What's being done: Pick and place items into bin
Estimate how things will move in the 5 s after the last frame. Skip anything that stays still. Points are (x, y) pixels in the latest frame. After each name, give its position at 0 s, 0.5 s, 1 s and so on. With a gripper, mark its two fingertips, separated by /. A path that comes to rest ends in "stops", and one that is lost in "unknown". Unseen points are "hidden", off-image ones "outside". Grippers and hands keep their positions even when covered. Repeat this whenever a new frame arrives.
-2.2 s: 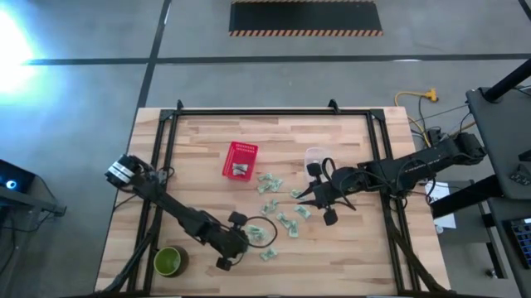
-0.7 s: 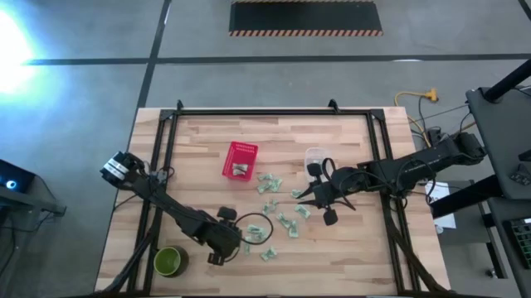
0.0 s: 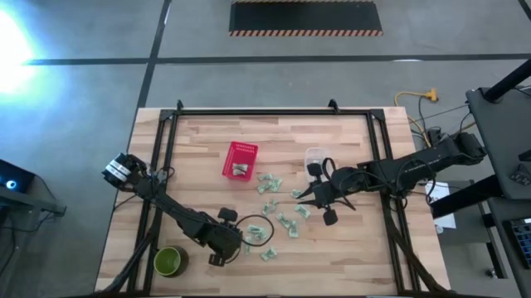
green wrapped candy: hidden hidden (233, 195) hidden hidden hidden (243, 157) stops
robot's left gripper: (235, 237)/(234, 245) (232, 235)/(231, 237) (237, 196)/(237, 197) (240, 155)/(240, 156) (242, 149)/(242, 153) (239, 149)/(240, 157) (237, 174)/(238, 182) (232, 181)/(233, 189) (231, 186)/(232, 194) stops
robot's right gripper: (298, 202)/(297, 200) (298, 203)/(297, 200) (299, 206)/(298, 203) (299, 206)/(298, 203) (299, 206)/(298, 203) (301, 207)/(300, 204) (290, 218)/(289, 213) (283, 220)/(283, 209) (283, 220)/(285, 209) (281, 220)/(282, 211) (283, 213)/(283, 213)

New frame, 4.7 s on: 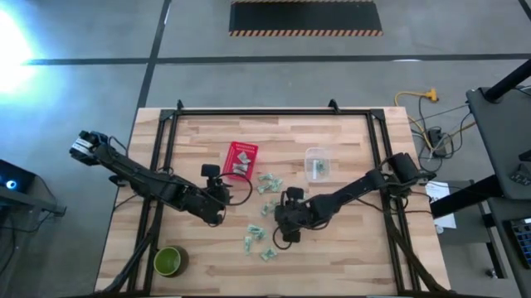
robot's right gripper: (282, 216)/(283, 211) (283, 214)/(283, 213) (284, 221)/(285, 211) (285, 220)/(285, 213) (285, 216)/(285, 215) (287, 208)/(287, 208) (306, 174)/(306, 174) (320, 165)/(320, 165) (317, 168)/(320, 161) (302, 193)/(303, 185) (299, 223)/(298, 216)

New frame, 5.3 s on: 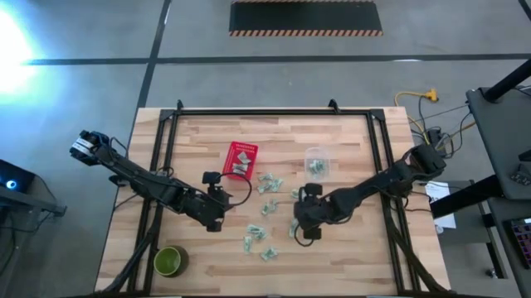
robot's right gripper: (302, 215)/(302, 208) (303, 214)/(303, 207) (304, 214)/(304, 212) (306, 207)/(306, 206) (310, 177)/(310, 177) (315, 163)/(315, 163) (313, 163)/(317, 158) (297, 189)/(298, 182) (298, 196)/(298, 188) (297, 196)/(297, 190) (297, 193)/(297, 192)

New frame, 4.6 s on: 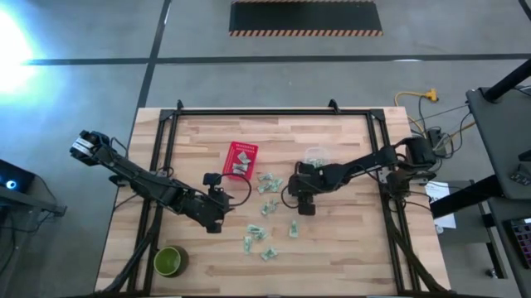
robot's left gripper: (233, 198)/(233, 207) (233, 198)/(233, 207) (233, 198)/(233, 207) (233, 198)/(233, 207) (233, 198)/(233, 207) (233, 198)/(233, 207) (235, 206)/(235, 214) (253, 227)/(250, 235) (262, 233)/(259, 241) stops
robot's right gripper: (297, 196)/(297, 190) (297, 192)/(297, 192) (300, 183)/(300, 183) (316, 171)/(316, 170) (316, 169)/(317, 166) (300, 197)/(299, 189) (296, 222)/(295, 215) (296, 225)/(295, 218) stops

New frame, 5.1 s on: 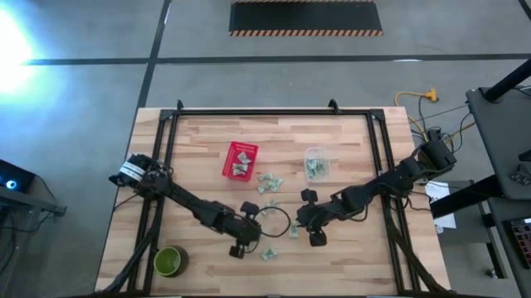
green wrapped candy: (260, 234) (261, 229) (252, 197) hidden hidden hidden (246, 159) stops
robot's left gripper: (258, 233)/(257, 238) (260, 231)/(260, 232) (253, 195)/(253, 196) (243, 158)/(244, 158) (243, 153)/(243, 155) (246, 159)/(247, 167) (250, 193)/(249, 202) (255, 214)/(253, 223) (256, 222)/(255, 230) (255, 229)/(254, 238) (254, 227)/(253, 235)

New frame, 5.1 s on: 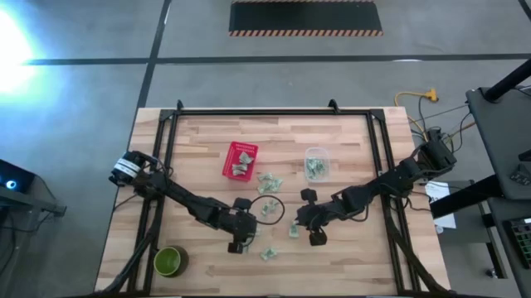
green wrapped candy: (253, 231) (252, 231) hidden (240, 170) (243, 156) hidden (246, 156) stops
robot's left gripper: (254, 226)/(253, 234) (253, 228)/(253, 229) (252, 212)/(252, 212) (244, 167)/(244, 168) (241, 157)/(242, 158) (241, 155)/(242, 160) (245, 186)/(245, 192) (243, 192)/(244, 199) (244, 195)/(244, 201) (243, 199)/(243, 206) (243, 199)/(243, 206)
robot's right gripper: (296, 223)/(296, 221) (296, 223)/(296, 221) (296, 223)/(296, 221) (296, 224)/(295, 221) (296, 223)/(296, 221) (296, 223)/(296, 221) (296, 230)/(296, 227) (291, 236)/(288, 227) (291, 234)/(289, 221) (293, 231)/(292, 217) (295, 230)/(294, 217)

